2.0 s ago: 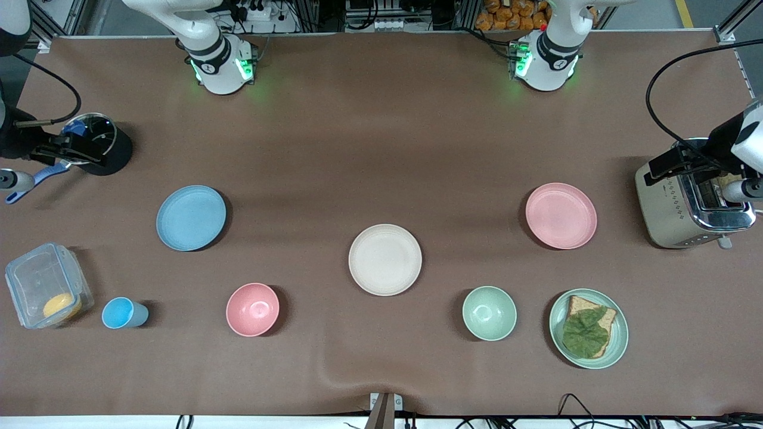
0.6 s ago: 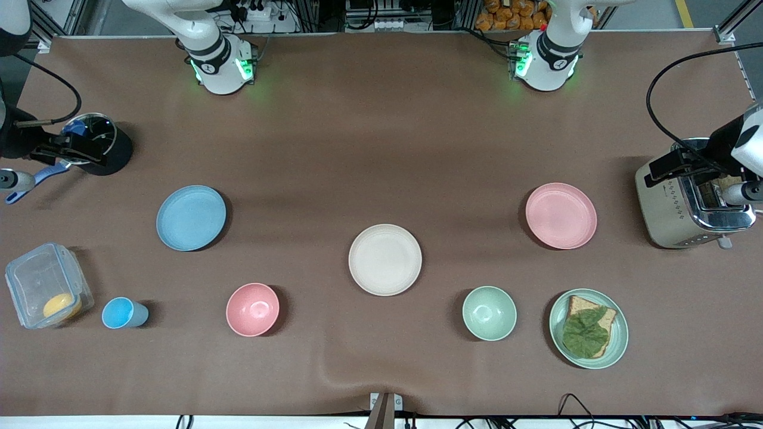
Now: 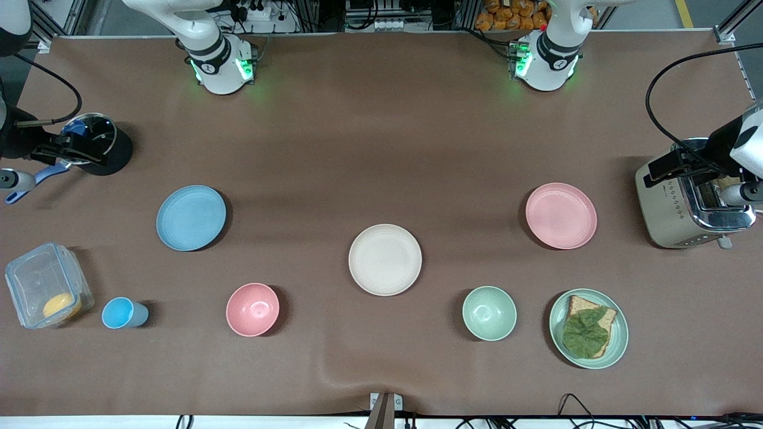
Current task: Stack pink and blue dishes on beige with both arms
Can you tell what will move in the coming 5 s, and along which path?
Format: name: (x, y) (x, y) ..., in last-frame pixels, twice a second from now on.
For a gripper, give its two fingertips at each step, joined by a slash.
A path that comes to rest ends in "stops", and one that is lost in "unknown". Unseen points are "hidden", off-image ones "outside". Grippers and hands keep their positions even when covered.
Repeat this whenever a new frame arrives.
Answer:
pink plate: (561, 216) (561, 216) (561, 216) (561, 216) (561, 216) (561, 216) (561, 216) (561, 217) (567, 220) (550, 225) (473, 235)
robot's left gripper: (647, 184)/(692, 182) (647, 184)/(691, 182) (646, 186)/(690, 184) (606, 211)/(644, 208) (572, 219)/(606, 217) (585, 212)/(616, 212) (586, 214)/(601, 214) (591, 216)/(594, 217) (601, 219)/(603, 219) (591, 227)/(593, 227) (502, 232)/(504, 232)
robot's right gripper: (57, 161)/(104, 162) (57, 161)/(104, 162) (60, 163)/(107, 163) (80, 197)/(120, 196) (112, 222)/(141, 216) (141, 224)/(165, 218) (156, 223)/(172, 217) (165, 222)/(165, 222) (156, 221)/(157, 221) stops

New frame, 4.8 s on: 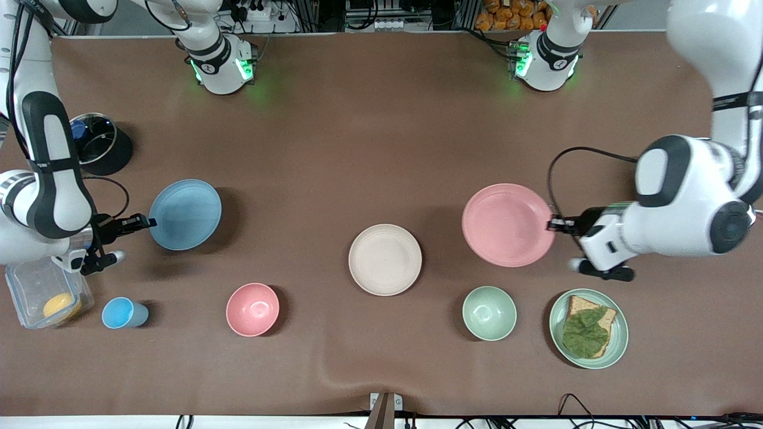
blue plate: (186, 214) (186, 216) (200, 217) (256, 227) (313, 237) (351, 248) (372, 259) (378, 261) stops
pink plate: (509, 225) (431, 245) (383, 259) (382, 260) (383, 261) (384, 261) (384, 261) hidden hidden hidden hidden
robot's left gripper: (548, 226)/(550, 227) (467, 242)/(468, 242) (415, 254)/(416, 254) (410, 255)/(417, 255) (420, 262)/(450, 263) (504, 275)/(540, 280) (593, 256)/(634, 257) (617, 223)/(662, 223) (638, 206)/(684, 207) (634, 188)/(678, 193) (624, 175)/(668, 179)
robot's right gripper: (153, 222)/(154, 222) (153, 223)/(154, 223) (166, 223)/(166, 222) (200, 226)/(201, 226) (265, 228)/(266, 228) (334, 238)/(335, 238) (342, 250)/(343, 250) (342, 252)/(355, 252) (290, 254)/(319, 256) (165, 256)/(198, 255) (86, 228)/(129, 225)

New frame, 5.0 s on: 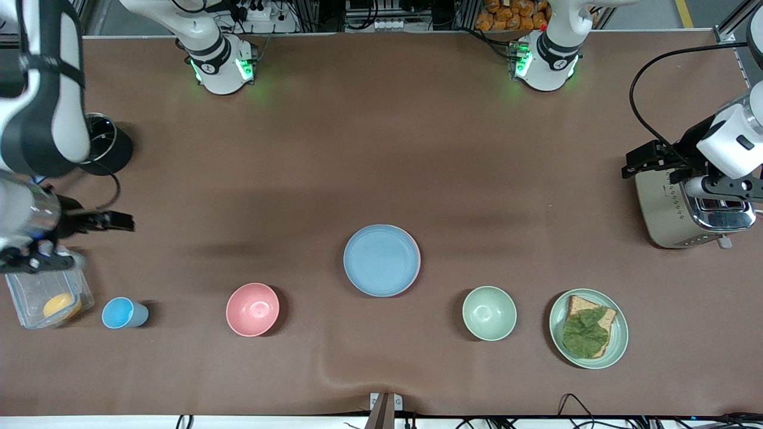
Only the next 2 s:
robot's right gripper: (90, 230)/(132, 227) (27, 180)/(77, 179) (34, 173)/(82, 175) (42, 172)/(89, 175) (43, 172)/(91, 176)

